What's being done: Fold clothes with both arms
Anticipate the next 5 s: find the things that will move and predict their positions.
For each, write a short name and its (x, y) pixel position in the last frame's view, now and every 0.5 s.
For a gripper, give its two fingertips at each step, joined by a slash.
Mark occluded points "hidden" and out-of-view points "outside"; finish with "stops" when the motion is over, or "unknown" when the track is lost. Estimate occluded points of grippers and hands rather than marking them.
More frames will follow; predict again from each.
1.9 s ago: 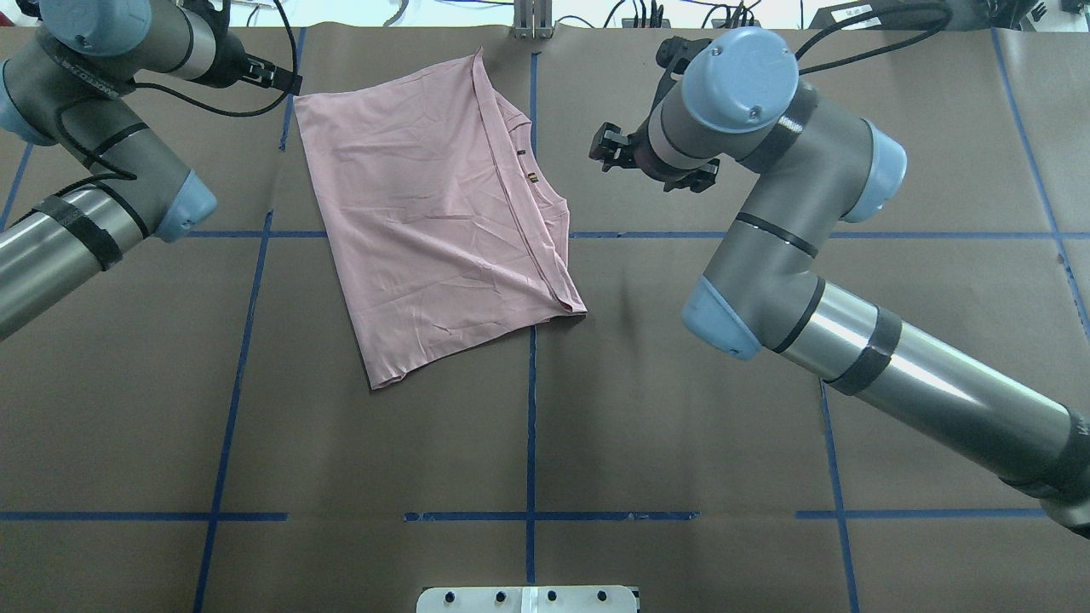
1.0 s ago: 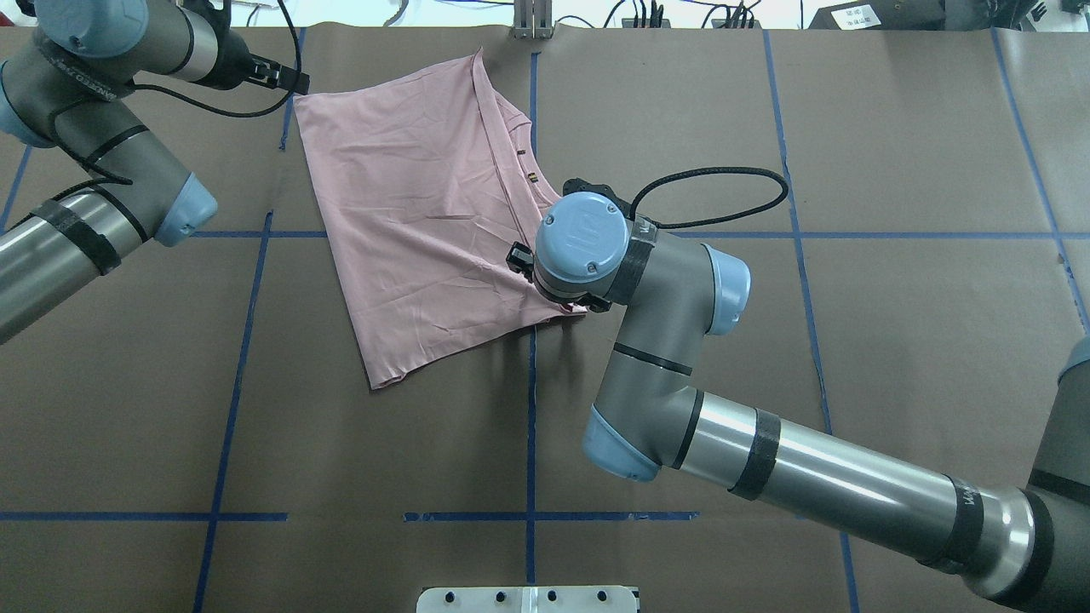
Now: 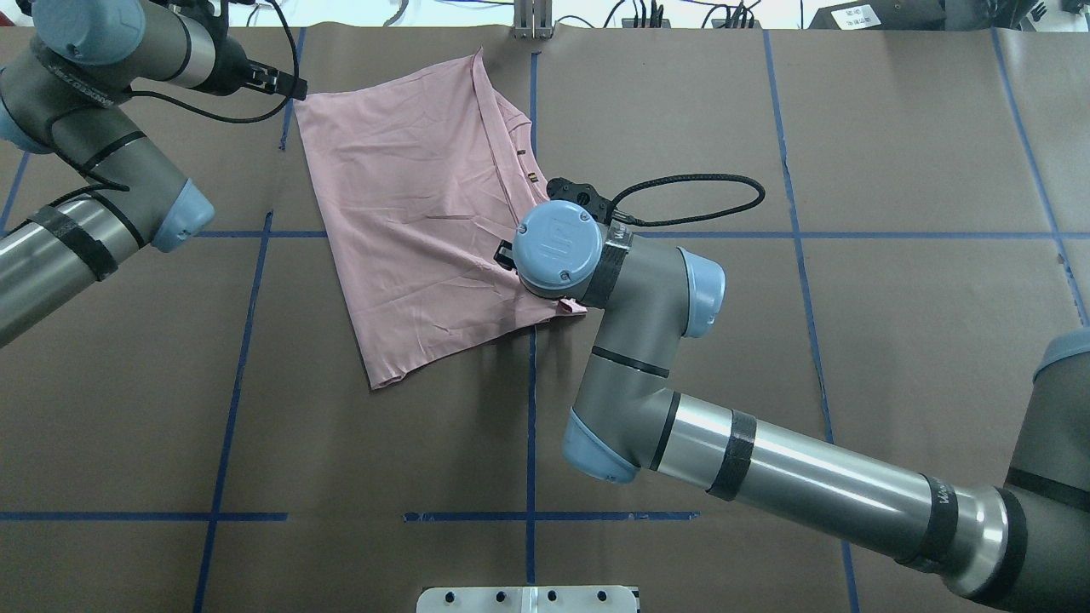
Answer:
pink shirt: (436, 218) (436, 218) (436, 218) (445, 230) (477, 276) (506, 318) (510, 334) stops
robot's left gripper: (251, 77)/(305, 94) (249, 80)/(303, 96) (249, 80)/(302, 96) (247, 81)/(301, 97) (247, 83)/(300, 99) (247, 83)/(301, 99) (248, 83)/(302, 99) (273, 131)/(329, 136) (331, 316)/(393, 312) (365, 449)/(425, 439) (376, 481)/(424, 473)
robot's right gripper: (531, 281)/(568, 298) (534, 285)/(568, 301) (541, 291)/(545, 293) (551, 283)/(554, 285) (596, 349)/(598, 351) (591, 444)/(594, 445) (584, 453)/(603, 459) (581, 399)/(653, 417) (583, 386)/(655, 403) stops

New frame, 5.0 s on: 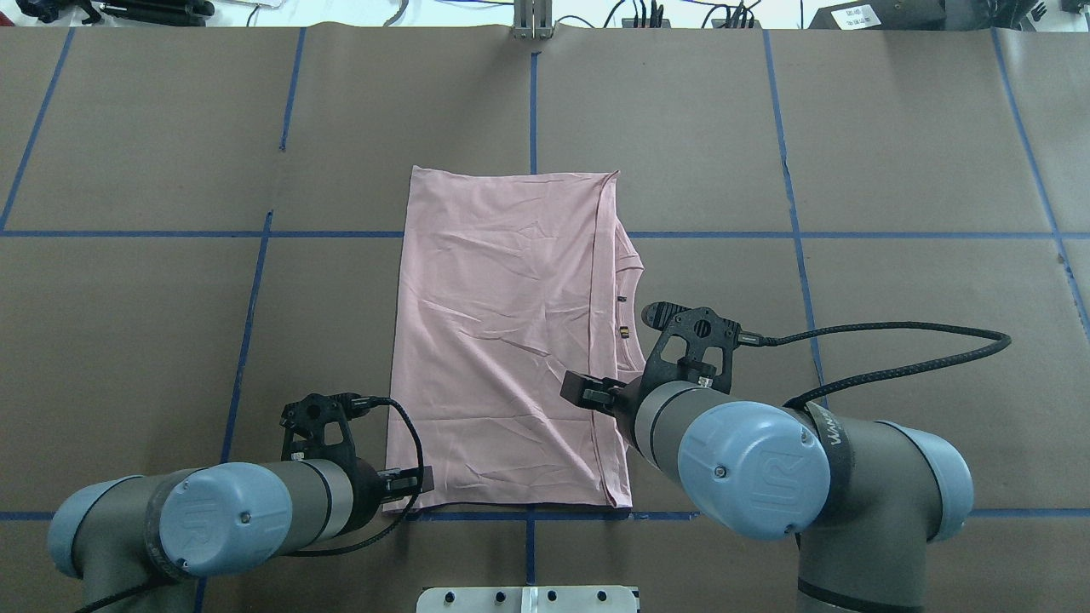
robot's left gripper: (376, 484)/(425, 476) (383, 499)/(425, 494) (382, 501)/(423, 496) (398, 501)/(420, 499) (411, 498)/(412, 498) stops
robot's right gripper: (584, 385)/(655, 403) (584, 385)/(655, 403) (584, 385)/(655, 403) (585, 385)/(656, 403) (582, 394)/(647, 418) (580, 428)/(629, 457) (577, 446)/(622, 473) (576, 463)/(618, 488) (577, 470)/(619, 494) stops

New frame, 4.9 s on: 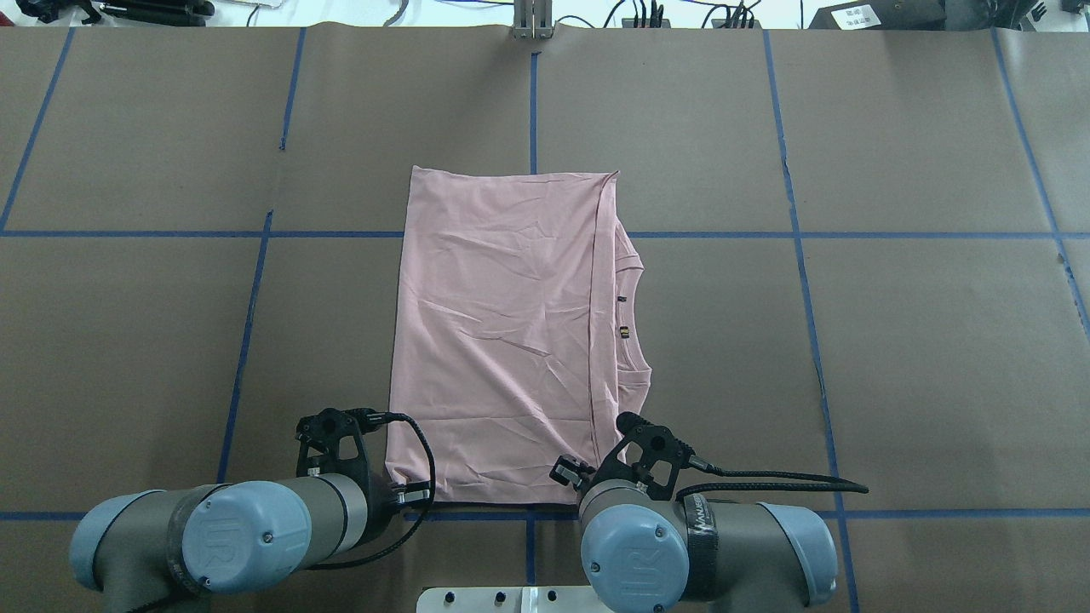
pink shirt: (511, 339) (511, 339) (518, 348) (525, 359) (530, 368) (533, 384) (530, 371) (530, 360) (530, 337) stops
robot's left gripper: (411, 490)/(413, 490) (411, 491)/(413, 490) (421, 487)/(422, 486) (425, 481)/(427, 480) (382, 493)/(384, 493) (426, 415)/(428, 415) (438, 303)/(439, 303) (448, 263)/(449, 263) (417, 232)/(448, 232) (354, 174)/(416, 184) (191, 86)/(256, 115)
robot's right gripper: (583, 471)/(619, 493) (597, 479)/(603, 483) (597, 471)/(599, 472) (612, 457)/(613, 458) (646, 474)/(647, 475) (630, 447)/(632, 448) (616, 366)/(617, 367) (606, 313)/(608, 314) (611, 245)/(636, 258) (645, 165)/(707, 184) (796, 91)/(871, 92)

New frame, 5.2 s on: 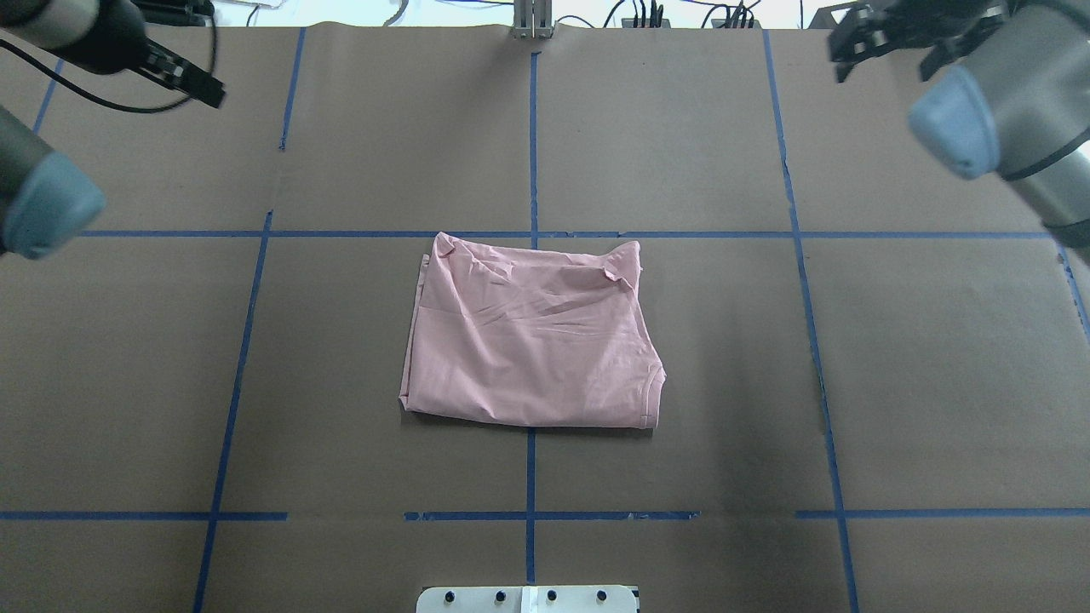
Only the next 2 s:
robot's left gripper: (91, 46)/(158, 85) outside outside outside outside
robot's right gripper: (895, 69)/(974, 63) outside outside outside outside

